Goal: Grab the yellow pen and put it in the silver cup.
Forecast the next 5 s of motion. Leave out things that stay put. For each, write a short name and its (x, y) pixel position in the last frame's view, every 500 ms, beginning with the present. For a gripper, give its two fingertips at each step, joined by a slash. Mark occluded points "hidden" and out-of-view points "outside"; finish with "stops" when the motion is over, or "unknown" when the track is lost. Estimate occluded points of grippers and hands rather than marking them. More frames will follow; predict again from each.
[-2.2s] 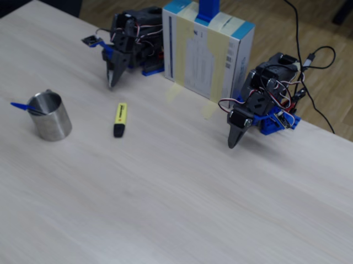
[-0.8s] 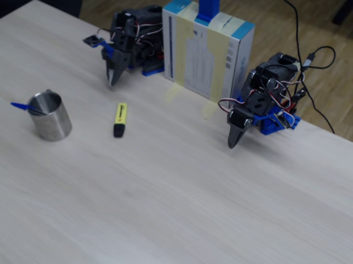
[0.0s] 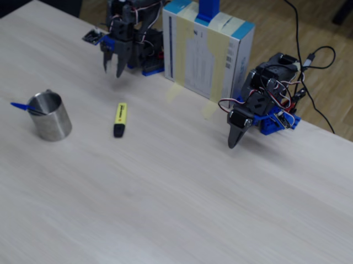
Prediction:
gripper: (115, 80)/(107, 79) (114, 80)/(104, 81) (111, 85)/(102, 88) (113, 94)/(104, 98) (116, 101)/(109, 106) (126, 112)/(120, 118) (129, 114)/(123, 121) (126, 121)/(119, 127) (123, 120)/(117, 126) stops

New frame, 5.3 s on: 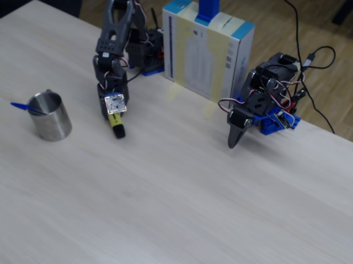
yellow highlighter pen with black cap: (116, 121) (116, 121) (116, 117) (114, 114) (109, 106) (102, 95) (96, 86) (90, 77) (83, 69) (77, 58) (72, 52)
gripper: (120, 119)/(115, 124) (120, 119)/(116, 123) (120, 117)/(116, 121) (116, 115)/(111, 118) (112, 109)/(107, 111) (104, 99)/(99, 99) (94, 95)/(89, 92) (87, 83)/(81, 78) (86, 80)/(80, 76) (78, 67)/(72, 61) (73, 62)/(68, 55)

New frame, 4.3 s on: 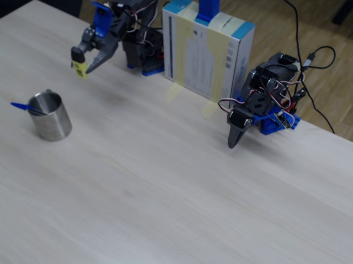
yellow highlighter pen with black cap: (79, 62) (73, 51) (72, 54) (68, 57) (64, 55) (61, 63) (58, 70) (50, 70) (45, 71) (40, 72) (39, 79)
gripper: (81, 73)/(75, 67) (74, 61)/(69, 55) (73, 65)/(68, 58) (69, 66)/(65, 60) (65, 67)/(60, 60) (63, 74)/(58, 68) (59, 81)/(54, 75) (51, 82)/(45, 76) (43, 78)/(38, 72) (43, 85)/(37, 79) (40, 90)/(34, 85)

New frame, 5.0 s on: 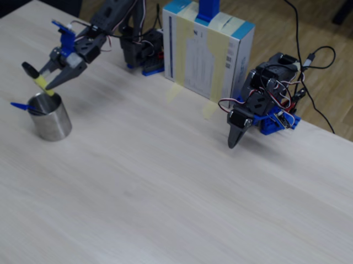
yellow highlighter pen with black cap: (39, 79) (36, 85) (37, 90) (39, 96) (40, 98) (40, 98) (40, 98) (43, 104) (49, 116) stops
gripper: (40, 90)/(34, 85) (39, 96)/(33, 90) (40, 102)/(34, 97) (42, 105)/(36, 101) (44, 109)/(38, 105) (44, 109)/(38, 105) (44, 109)/(38, 105) (44, 110)/(38, 105) (44, 110)/(33, 102) (44, 110)/(32, 101) (38, 101)/(26, 91)

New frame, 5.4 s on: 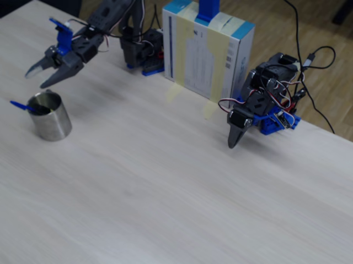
gripper: (36, 90)/(24, 79) (44, 80)/(38, 73) (54, 68)/(52, 66) (66, 67)/(66, 67) (72, 71)/(72, 71) (87, 82)/(87, 82) (100, 89)/(100, 89) (110, 90)/(110, 90) (115, 90)/(115, 90) stops

